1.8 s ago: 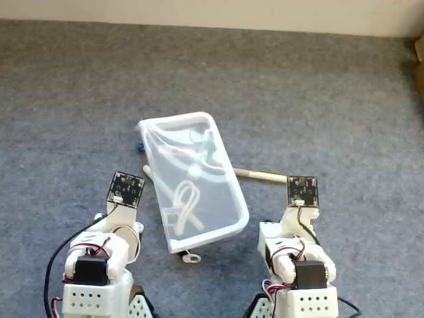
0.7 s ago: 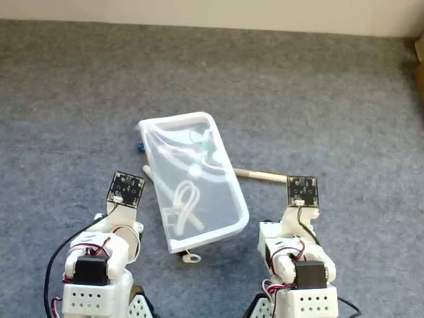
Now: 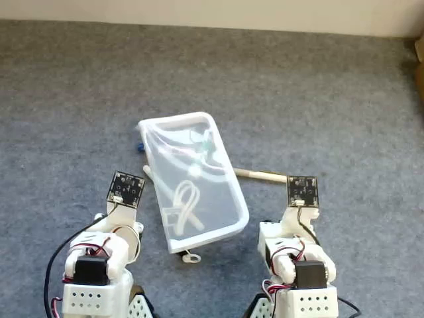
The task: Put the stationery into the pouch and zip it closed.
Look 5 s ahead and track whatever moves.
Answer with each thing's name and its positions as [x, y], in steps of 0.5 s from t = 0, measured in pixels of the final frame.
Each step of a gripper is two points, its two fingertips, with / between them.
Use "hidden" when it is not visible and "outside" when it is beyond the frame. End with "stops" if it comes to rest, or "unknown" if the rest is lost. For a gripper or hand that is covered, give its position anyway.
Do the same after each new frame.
left gripper: [131, 230]/[126, 229] [131, 230]/[126, 229] [131, 230]/[126, 229] [131, 230]/[126, 229] [129, 230]/[124, 228] [120, 229]/[115, 228] [118, 230]/[113, 227] [115, 229]/[109, 226] [110, 228]/[105, 226] stops
right gripper: [282, 227]/[276, 227] [282, 227]/[276, 227] [282, 227]/[276, 227] [282, 227]/[276, 227] [282, 227]/[276, 227] [282, 227]/[276, 227] [282, 227]/[276, 227] [286, 221]/[280, 221] [287, 213]/[281, 212] [276, 209]/[270, 210] [246, 221]/[241, 224]

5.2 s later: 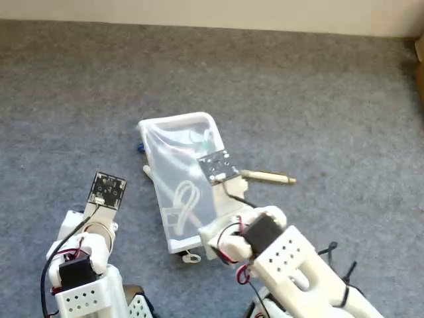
translucent zip pouch: [192, 181] [192, 181] [189, 176] [190, 175] [189, 172] [187, 166] stops
right gripper: [231, 230]/[226, 233] [211, 236]/[205, 239] [206, 225]/[200, 228] [207, 225]/[201, 229] [209, 229]/[202, 232] [205, 205]/[197, 205] [208, 223]/[198, 229] [208, 231]/[196, 239] [209, 238]/[194, 249] [208, 244]/[192, 256] [200, 243]/[192, 250]

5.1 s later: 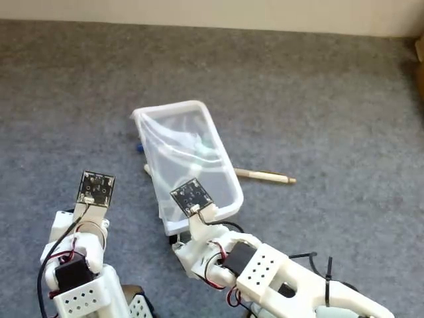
translucent zip pouch: [187, 166] [188, 168] [187, 162] [191, 163] [185, 153] [183, 149] [183, 147] stops
white looped cable: [180, 203] [182, 206] hidden hidden [193, 212] [195, 217] [196, 222] [197, 226] hidden hidden hidden
left gripper: [101, 227]/[95, 225] [101, 227]/[95, 225] [101, 227]/[95, 225] [101, 227]/[95, 225] [101, 227]/[95, 225] [98, 226]/[93, 225] [95, 226]/[89, 225] [86, 225]/[81, 224] [82, 224]/[77, 224] stops
right gripper: [199, 243]/[192, 248] [204, 236]/[199, 241] [212, 220]/[206, 225] [220, 219]/[214, 224] [205, 213]/[195, 222] [202, 213]/[187, 226] [201, 214]/[182, 232] [199, 219]/[177, 239] [195, 222]/[175, 241] [190, 223]/[175, 239] [186, 225]/[177, 234]

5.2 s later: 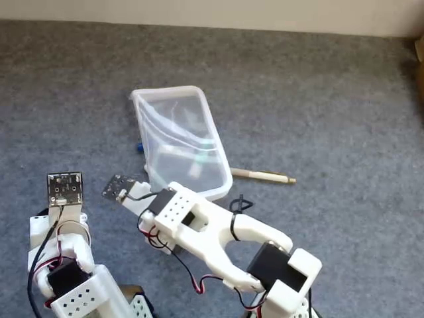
translucent zip pouch: [182, 145] [184, 142] [185, 136] [186, 134] [188, 136] [188, 136] [182, 134] [175, 133] stops
left gripper: [82, 224]/[77, 224] [82, 224]/[77, 224] [89, 207]/[112, 204] [100, 194]/[146, 191] [114, 187]/[167, 189] [119, 185]/[171, 191] [129, 180]/[156, 183] [135, 175]/[141, 175] [129, 174]/[134, 174] stops
right gripper: [184, 226]/[178, 232] [189, 216]/[184, 221] [195, 204]/[190, 209] [199, 198]/[194, 202] [201, 200]/[195, 204] [201, 200]/[196, 205] [201, 200]/[196, 205] [201, 200]/[196, 205] [206, 198]/[201, 202] [228, 185]/[223, 188] [248, 173]/[242, 177]

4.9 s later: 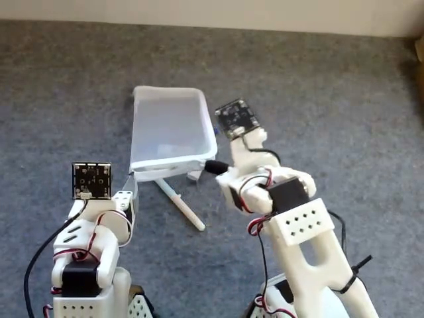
translucent zip pouch: [172, 133] [171, 135] [170, 136] [169, 137] [168, 144] [166, 153] [160, 157] [151, 161] [138, 161] stops
left gripper: [129, 174]/[134, 174] [129, 175]/[135, 175] [130, 176]/[135, 176] [131, 177]/[136, 176] [133, 183]/[139, 183] [126, 191]/[131, 191] [118, 193]/[123, 193] [114, 195]/[120, 195] [104, 197]/[109, 196] stops
right gripper: [246, 174]/[241, 178] [252, 170]/[246, 173] [257, 166]/[252, 169] [257, 167]/[251, 169] [246, 182]/[241, 186] [245, 187]/[239, 191] [246, 183]/[236, 187] [249, 177]/[230, 183] [263, 167]/[241, 172] [256, 162]/[233, 163] [250, 158]/[228, 160]

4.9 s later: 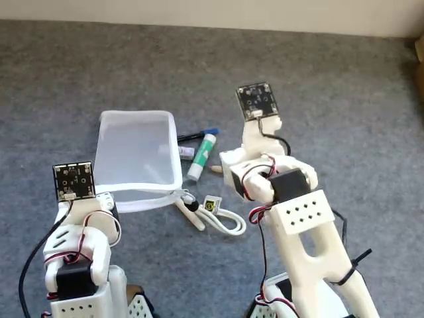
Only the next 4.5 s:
green and white glue stick: [202, 156] [202, 156] [202, 156] [202, 156] [202, 156] [202, 156] [203, 156] [205, 156] [209, 163] [212, 165]
right gripper: [252, 159]/[229, 161] [245, 153]/[221, 154] [238, 148]/[213, 148] [227, 145]/[203, 145] [220, 149]/[198, 147] [218, 152]/[197, 149] [218, 154]/[199, 150] [220, 157]/[201, 151] [219, 159]/[203, 155] [221, 157]/[207, 155]

